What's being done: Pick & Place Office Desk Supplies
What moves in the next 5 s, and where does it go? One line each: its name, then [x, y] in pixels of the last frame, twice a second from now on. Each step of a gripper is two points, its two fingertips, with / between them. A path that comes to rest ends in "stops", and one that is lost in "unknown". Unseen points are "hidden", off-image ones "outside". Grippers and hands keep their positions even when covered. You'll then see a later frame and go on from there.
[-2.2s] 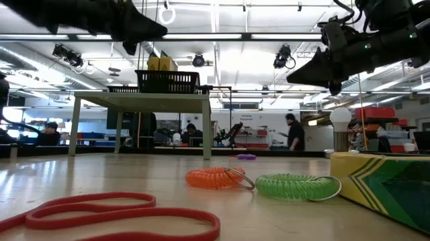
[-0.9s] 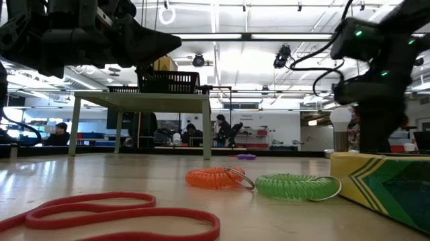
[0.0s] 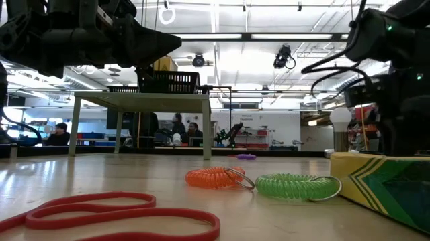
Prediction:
short orange-red rubber band: hidden hidden [257, 56] [256, 56] [256, 55] [254, 55] [251, 52] [216, 30] [175, 35] [143, 66] hidden
robot's left gripper: [181, 42]/[181, 41] [191, 45]/[190, 44] [227, 66]/[228, 57] [250, 65]/[253, 56] [248, 78]/[250, 73] [250, 67]/[253, 54] [252, 59]/[252, 57] [216, 42]/[216, 42] [160, 17]/[160, 17] [143, 71]/[144, 71] [137, 76]/[144, 77]
robot's right gripper: [398, 168]/[391, 165] [340, 135]/[340, 135] [255, 41]/[255, 41] [252, 35]/[252, 35] [253, 36]/[253, 36] [253, 37]/[253, 37] [252, 33]/[252, 33] [251, 34]/[248, 45] [252, 47]/[252, 47] stops

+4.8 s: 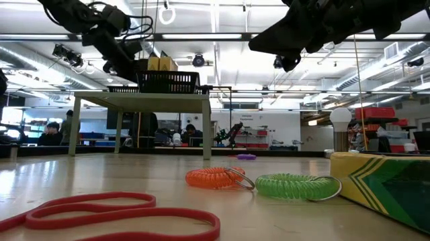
green coil keychain: [297, 187] [297, 187] [297, 187] [297, 187] [297, 187] [297, 187] [297, 187] [297, 187] [296, 187] [288, 188] [287, 189]
robot's left gripper: [141, 83]/[145, 84] [131, 75]/[138, 75] [131, 76]/[139, 75] [138, 59]/[141, 57] [140, 41]/[140, 40] [134, 29]/[133, 28] [137, 35]/[136, 34] [139, 40]/[137, 38] stops
robot's right gripper: [252, 45]/[252, 46] [250, 45]/[250, 46] [249, 44]/[249, 44] [254, 62]/[254, 63] [270, 106]/[270, 107] [269, 120]/[270, 120] [243, 133]/[244, 133] [241, 143]/[242, 142] [239, 148]/[240, 148] [246, 151]/[248, 150] [248, 157]/[260, 157]

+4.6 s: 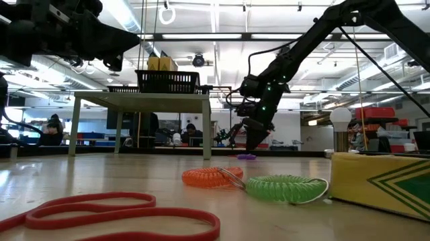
long red rubber band: [238, 156] [238, 156] [241, 152] [255, 131] [258, 104] [236, 76] [234, 64] [222, 57] [189, 46] [150, 35] [147, 54]
robot's left gripper: [140, 40]/[138, 38] [140, 40]/[138, 38] [142, 43]/[140, 41] [146, 53]/[144, 51] [181, 63]/[180, 57] [219, 57]/[223, 48] [239, 50]/[242, 44] [236, 42]/[236, 42] [198, 11]/[198, 11] outside [146, 38]/[146, 38]
robot's right gripper: [246, 150]/[250, 149] [248, 157]/[259, 158] [251, 156]/[251, 156] [262, 134]/[262, 134] [251, 79]/[251, 79] [236, 34]/[236, 34] [234, 22]/[234, 23] [233, 19]/[234, 21] [234, 23]/[238, 30] [236, 26]/[236, 27] [235, 26]/[236, 26]

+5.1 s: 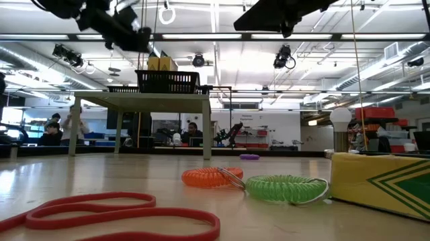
robot's left gripper: [148, 49]/[148, 49] [143, 76]/[147, 76] [135, 68]/[143, 67] [153, 35]/[153, 34] [157, 39]/[158, 38] stops
robot's right gripper: [236, 26]/[236, 26] [236, 28]/[236, 28] [236, 28]/[236, 29] [235, 32]/[235, 33] [236, 32]/[236, 32] [243, 32]/[243, 33] [278, 56]/[278, 56] [276, 55]/[276, 55] [255, 129]/[258, 131] [252, 156]/[259, 158] [257, 158]/[260, 159]

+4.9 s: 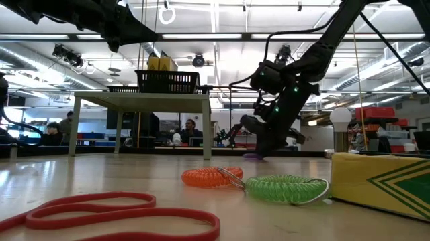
purple coil keychain: [253, 156] [231, 124] [209, 92] [204, 89] hidden hidden hidden hidden hidden hidden hidden
robot's left gripper: [158, 39]/[159, 38] [158, 38]/[159, 38] [158, 38]/[159, 38] [158, 39]/[159, 38] [158, 38]/[159, 38] [158, 38]/[159, 38] [159, 38]/[159, 37] [159, 38]/[160, 37] [175, 36]/[175, 35] [195, 78]/[195, 73] [113, 104]/[106, 98]
robot's right gripper: [257, 159]/[260, 159] [246, 101]/[247, 101] [212, 81]/[213, 81] [202, 79]/[206, 81] [200, 63]/[205, 64] [184, 47]/[184, 47] [185, 53]/[185, 53] [232, 50]/[232, 50] [238, 55]/[238, 55] [261, 73]/[261, 74] [264, 79]/[265, 79]

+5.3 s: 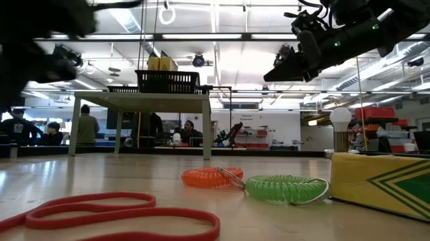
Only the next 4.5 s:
short orange-red rubber band: hidden hidden hidden hidden [129, 39] [133, 41] [134, 48] [132, 70] hidden hidden
robot's left gripper: [12, 111]/outside outside outside [54, 90]/[53, 90] [130, 30]/[130, 30] [130, 35]/[131, 35] [128, 40]/[128, 40] [134, 66]/[134, 66] [126, 76]/[126, 76] [127, 84]/[127, 84]

